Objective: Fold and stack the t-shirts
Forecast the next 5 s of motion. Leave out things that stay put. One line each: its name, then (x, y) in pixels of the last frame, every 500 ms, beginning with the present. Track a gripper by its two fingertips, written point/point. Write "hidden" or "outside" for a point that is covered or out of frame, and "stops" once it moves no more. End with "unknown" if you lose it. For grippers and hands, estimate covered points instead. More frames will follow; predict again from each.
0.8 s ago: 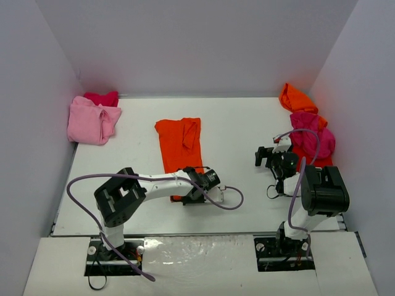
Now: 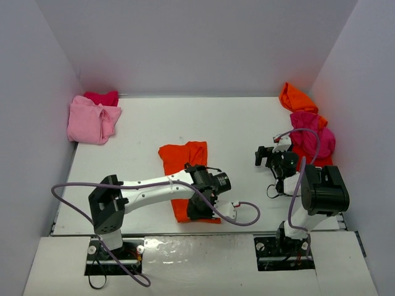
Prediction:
orange t-shirt: (188, 183) (188, 175) (186, 165) (186, 164) (186, 164) (186, 163) (186, 163) (189, 163) (198, 160) (181, 146) (110, 123)
robot's left gripper: (193, 219)/(193, 220) (188, 173)/(188, 174) (178, 147)/(178, 148) (177, 144)/(181, 155) (172, 113)/(182, 126) (161, 166)/(173, 169) (159, 170)/(170, 165) (168, 169)/(178, 164) (187, 167)/(191, 165) (173, 142)/(174, 142) (74, 118)/(75, 118)

